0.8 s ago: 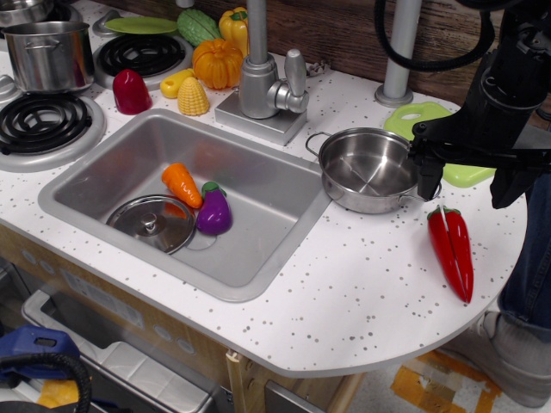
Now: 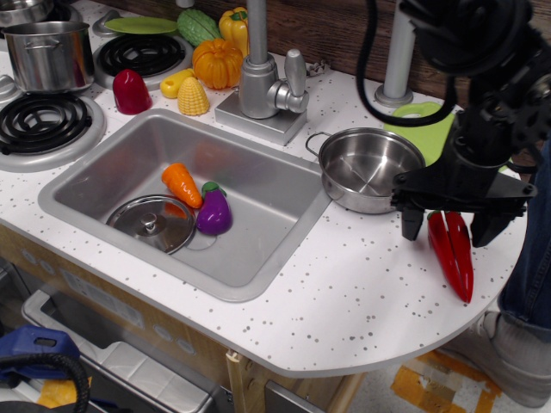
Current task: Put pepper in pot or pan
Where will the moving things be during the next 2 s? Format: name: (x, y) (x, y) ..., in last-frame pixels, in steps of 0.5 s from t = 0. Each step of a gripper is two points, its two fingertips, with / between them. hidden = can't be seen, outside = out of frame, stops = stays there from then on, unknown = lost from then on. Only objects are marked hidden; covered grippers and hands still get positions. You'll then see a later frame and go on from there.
red chili pepper: (451, 251) (445, 250) (427, 203) (408, 156) (388, 145)
black robot gripper: (410, 238)/(478, 246) (411, 247)/(466, 251) (396, 203)/(449, 212) (379, 155)/(430, 167) (365, 142)/(410, 155)

